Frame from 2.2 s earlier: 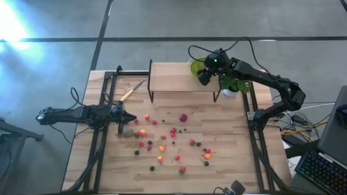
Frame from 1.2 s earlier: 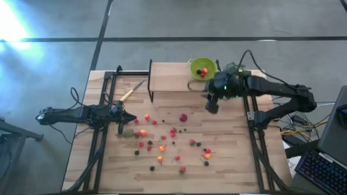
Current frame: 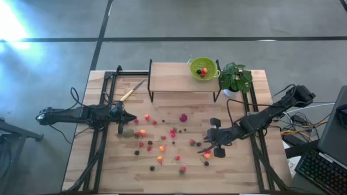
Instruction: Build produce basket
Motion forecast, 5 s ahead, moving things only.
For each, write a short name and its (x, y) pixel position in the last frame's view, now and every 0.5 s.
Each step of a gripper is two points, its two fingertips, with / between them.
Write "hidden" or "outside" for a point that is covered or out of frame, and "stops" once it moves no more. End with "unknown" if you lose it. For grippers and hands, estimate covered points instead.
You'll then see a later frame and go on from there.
blackberry: (198, 144) (198, 144) (198, 144) (198, 144) hidden hidden (198, 120) hidden hidden hidden hidden
robot's right gripper: (204, 141)/(204, 140) (201, 148)/(201, 141) (199, 150)/(199, 143) (199, 148)/(198, 140) (197, 147)/(197, 142) (199, 145)/(199, 142) (198, 120)/(198, 117) (198, 78)/(200, 75) (197, 70)/(199, 68) stops

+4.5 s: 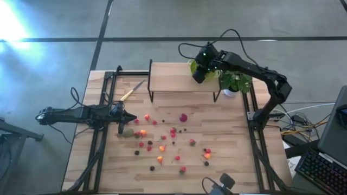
robot's right gripper: (197, 70)/(199, 67) (197, 70)/(200, 66) (201, 75)/(203, 71) (201, 101)/(201, 99) (200, 132)/(200, 132) (200, 144)/(200, 142) (198, 152)/(196, 148) (196, 150)/(193, 145) (195, 145)/(193, 142) (194, 145)/(194, 144) (193, 147)/(191, 144)

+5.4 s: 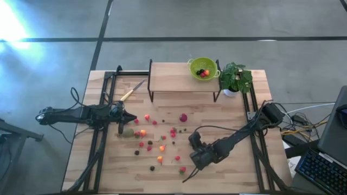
red strawberry: (192, 142) hidden hidden hidden hidden hidden hidden hidden hidden hidden (197, 81)
robot's right gripper: (192, 148)/(191, 145) (191, 147)/(191, 147) (189, 140)/(189, 140) (190, 135)/(189, 131) (195, 131)/(191, 129) (194, 130)/(190, 130) (195, 129)/(189, 129) (191, 129)/(189, 129) (188, 128)/(188, 128) (191, 107)/(191, 107) (206, 72)/(206, 72)

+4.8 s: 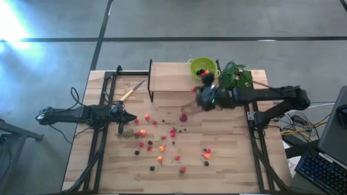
red strawberry: (194, 90) (202, 67) hidden hidden (200, 74) stops
robot's right gripper: (199, 86)/(199, 86) (208, 67)/(208, 67) (207, 68)/(207, 68) (207, 68)/(208, 67) (208, 66)/(209, 62) (209, 76)/(210, 74) (206, 111)/(206, 111) (213, 137)/(213, 136) (214, 149)/(214, 143) (215, 153)/(215, 146) (212, 155)/(212, 150)

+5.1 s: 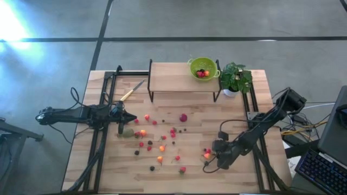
red cherry: (209, 151) (209, 151) (209, 151) (209, 151) (208, 152) (208, 151) (208, 142) (203, 119) (202, 83) (202, 68) (203, 67)
robot's right gripper: (212, 155)/(212, 150) (212, 153)/(212, 150) (211, 154)/(211, 151) (211, 153)/(212, 150) (209, 153)/(209, 153) (211, 153)/(211, 153) (210, 143)/(210, 143) (205, 119)/(205, 119) (203, 85)/(203, 85) (204, 70)/(204, 70) (204, 71)/(204, 71)

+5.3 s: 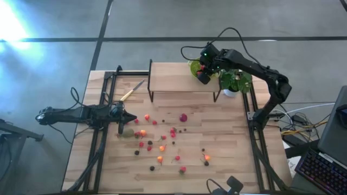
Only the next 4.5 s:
robot's right gripper: (205, 71)/(205, 71) (205, 71)/(206, 69) (207, 72)/(210, 68) (202, 98)/(203, 96) (206, 131)/(206, 131) (206, 149)/(206, 145) (205, 153)/(205, 148) (204, 154)/(204, 148) (203, 152)/(204, 146) (202, 155)/(203, 149)

